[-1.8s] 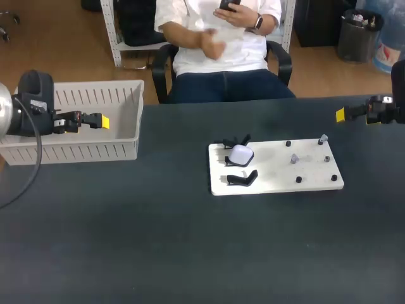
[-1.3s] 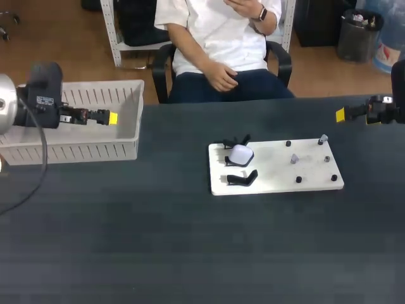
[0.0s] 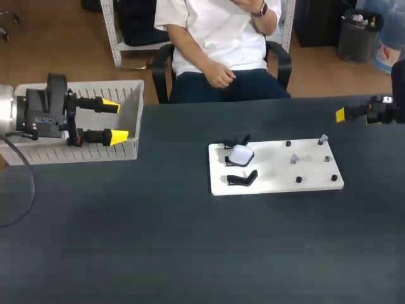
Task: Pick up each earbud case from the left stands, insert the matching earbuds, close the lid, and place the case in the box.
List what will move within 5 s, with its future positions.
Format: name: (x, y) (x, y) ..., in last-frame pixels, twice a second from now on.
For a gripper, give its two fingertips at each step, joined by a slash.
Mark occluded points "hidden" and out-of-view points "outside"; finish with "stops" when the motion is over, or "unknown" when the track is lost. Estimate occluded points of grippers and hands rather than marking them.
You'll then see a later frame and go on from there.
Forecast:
lavender earbud case: (240, 155) (240, 155) (240, 155) (240, 155) (240, 155) (240, 155) (240, 155) (240, 155) (241, 154) (241, 153) (241, 141)
robot's left gripper: (119, 109)/(126, 134) (155, 119)/(156, 147) (190, 128)/(190, 155) (192, 129)/(191, 155) (211, 137)/(213, 162) (229, 142)/(232, 165) (233, 146)/(236, 164) (238, 150)/(240, 164) (242, 152)/(244, 164) (243, 156)/(244, 162) (244, 154)/(244, 160)

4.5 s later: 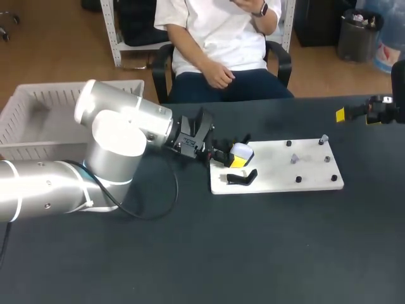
lavender earbud case: (241, 153) (241, 141) (241, 130) (244, 119) (264, 115) (268, 116) (267, 114) (259, 108) (252, 105) (249, 110) (249, 113)
robot's left gripper: (243, 156)/(244, 162) (244, 154)/(244, 160) (238, 138)/(239, 144) (248, 121)/(249, 128) (266, 117)/(267, 125) (273, 117)/(273, 124) (274, 119)/(274, 126) (272, 119)/(272, 126) (258, 110)/(259, 117) (254, 115)/(256, 122) (255, 117)/(256, 124)
robot's right gripper: (339, 118)/(367, 121) (339, 118)/(367, 121) (339, 118)/(367, 121) (323, 124)/(350, 126) (289, 130)/(315, 129) (281, 125)/(307, 125) (282, 122)/(307, 122) (285, 115)/(311, 115) (304, 127)/(331, 122) (327, 138)/(358, 132) (327, 139)/(360, 132)

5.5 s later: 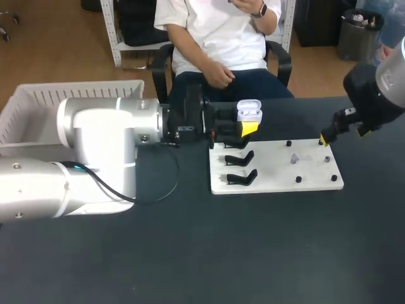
robot's right gripper: (327, 143)/(360, 134) (323, 155)/(353, 141) (321, 150)/(350, 138) (317, 149)/(343, 133) (318, 148)/(344, 132) (322, 144)/(334, 136) (322, 144)/(334, 138) (323, 143)/(334, 138) (322, 143)/(331, 139) (324, 142)/(329, 140) (328, 133)/(334, 131)

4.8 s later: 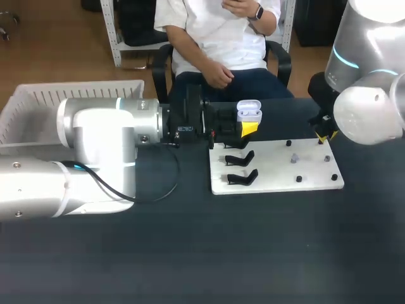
lavender earbud: hidden hidden hidden (327, 127) (319, 124) (298, 115) (272, 107) (258, 105) (253, 105) stops
robot's right gripper: (324, 139)/(329, 137) (333, 132)/(339, 130) (338, 133)/(345, 131) (324, 129)/(332, 130) (327, 129)/(334, 132) (297, 117)/(304, 120) (268, 106)/(275, 109) (258, 104)/(265, 106) (252, 106)/(260, 107) stops

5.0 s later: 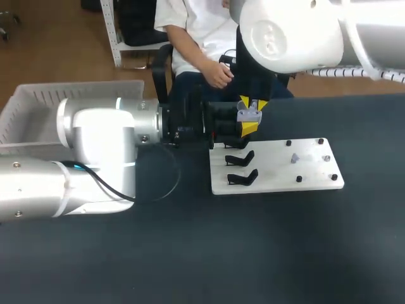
robot's right gripper: (253, 107)/(260, 108) (255, 109)/(262, 111) (255, 108)/(262, 110) (254, 111)/(262, 113) (254, 113)/(261, 115) (254, 112)/(261, 114) (253, 111)/(262, 113) (249, 109)/(261, 113) (248, 115)/(263, 118) (256, 114)/(270, 118) (258, 112)/(283, 115)

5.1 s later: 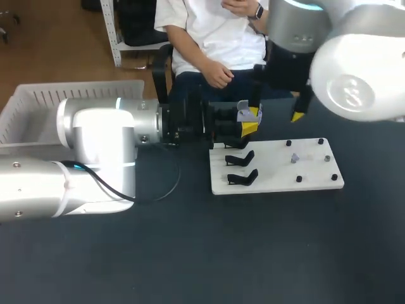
robot's right gripper: (261, 115)/(293, 119) (293, 136)/(336, 146) (298, 150)/(336, 160) (294, 157)/(330, 167) (285, 156)/(320, 165) (285, 156)/(312, 165) (288, 159)/(305, 164) (289, 160)/(303, 165) (289, 159)/(301, 163) (290, 159)/(302, 163) (293, 160)/(299, 162)

